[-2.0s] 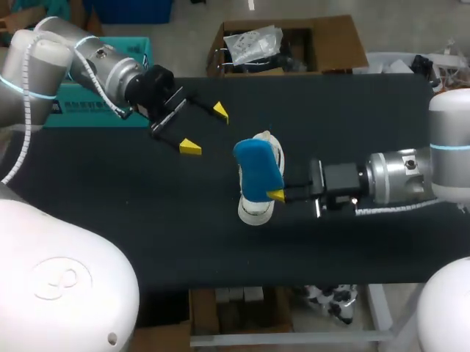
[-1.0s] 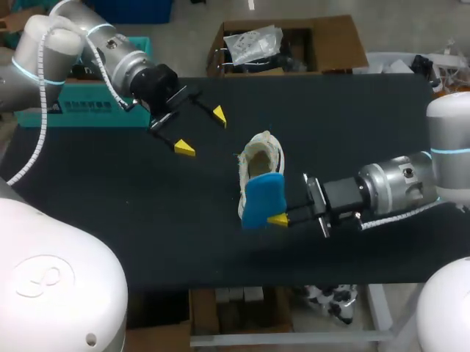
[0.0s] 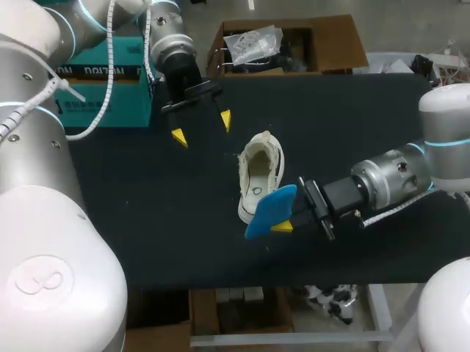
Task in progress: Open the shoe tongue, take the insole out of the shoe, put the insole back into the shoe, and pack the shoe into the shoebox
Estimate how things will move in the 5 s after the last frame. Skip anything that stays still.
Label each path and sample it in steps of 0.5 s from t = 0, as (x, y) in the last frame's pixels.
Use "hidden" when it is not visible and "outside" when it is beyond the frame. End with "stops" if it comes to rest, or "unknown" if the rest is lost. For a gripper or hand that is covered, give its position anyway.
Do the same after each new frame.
blue and white insole: (271, 212) (271, 212) (271, 212) (268, 203) (264, 191) (261, 194) (256, 192) (250, 191) (245, 190) (243, 188) (248, 184)
robot's left gripper: (206, 130) (207, 129) (207, 129) (203, 130) (192, 143) (200, 154) (212, 165) (215, 169) (226, 176) (233, 175) (239, 175)
robot's right gripper: (277, 226) (277, 226) (277, 226) (272, 220) (271, 209) (270, 211) (258, 202) (258, 204) (252, 199) (254, 195) (261, 191)

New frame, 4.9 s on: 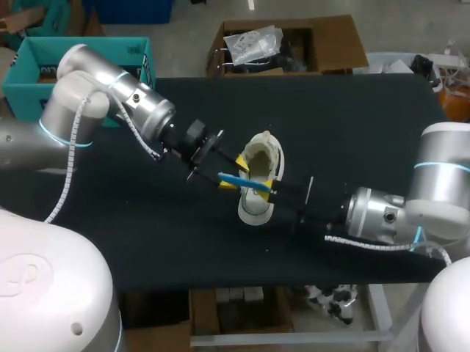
robot's left gripper: (238, 174) (240, 174) (240, 175) (238, 172) (242, 169) (242, 169) (244, 168) (245, 168) (245, 167) (244, 169) (245, 172)

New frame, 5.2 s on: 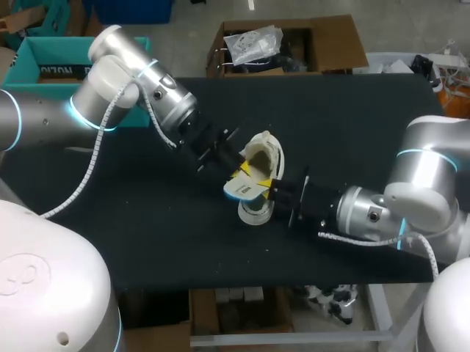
blue and white insole: (250, 183) (251, 180) (252, 179) (253, 178) (253, 178) (254, 176) (255, 175) stops

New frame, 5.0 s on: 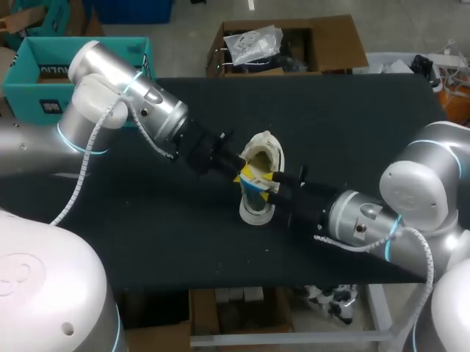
robot's left gripper: (247, 175) (248, 176) (251, 176) (250, 176) (250, 178) (250, 177) (250, 177) (251, 177) (249, 177) (224, 154) (198, 149)
robot's right gripper: (265, 186) (266, 188) (269, 187) (270, 184) (272, 186) (270, 188) (268, 190) (268, 190) (269, 193) (271, 200) (274, 195)

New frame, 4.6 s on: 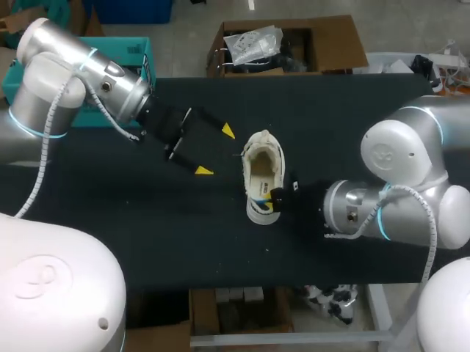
robot's left gripper: (219, 151) (193, 143) (182, 130) (182, 127) (181, 128) (182, 128) (180, 131) (181, 134) (187, 145) (191, 148) (216, 156)
robot's right gripper: (270, 201) (276, 193) (270, 193) (257, 195) (259, 194) (258, 194) (269, 179) (283, 168) (301, 161) (329, 156) (348, 151)

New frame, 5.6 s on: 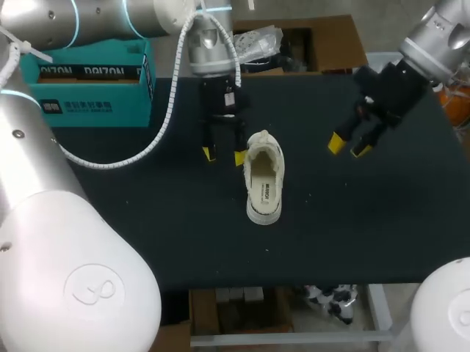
blue and white insole: (264, 180) (264, 180) (264, 180) (264, 180) (264, 180) (263, 180) (260, 176) (244, 160) (227, 140) (205, 105) (149, 57)
white canvas shoe: (264, 177) (264, 177) (264, 177) (264, 177) (264, 177) (263, 177) (260, 174) (244, 157) (228, 137) (206, 101) (150, 52)
robot's left gripper: (225, 155) (238, 160) (236, 162) (236, 162) (239, 165) (239, 167) (245, 161) (232, 140) (218, 116) (200, 88) (139, 22)
robot's right gripper: (348, 148) (358, 143) (366, 146) (369, 143) (384, 147) (386, 151) (393, 158) (393, 157) (397, 151) (397, 147) (396, 146)

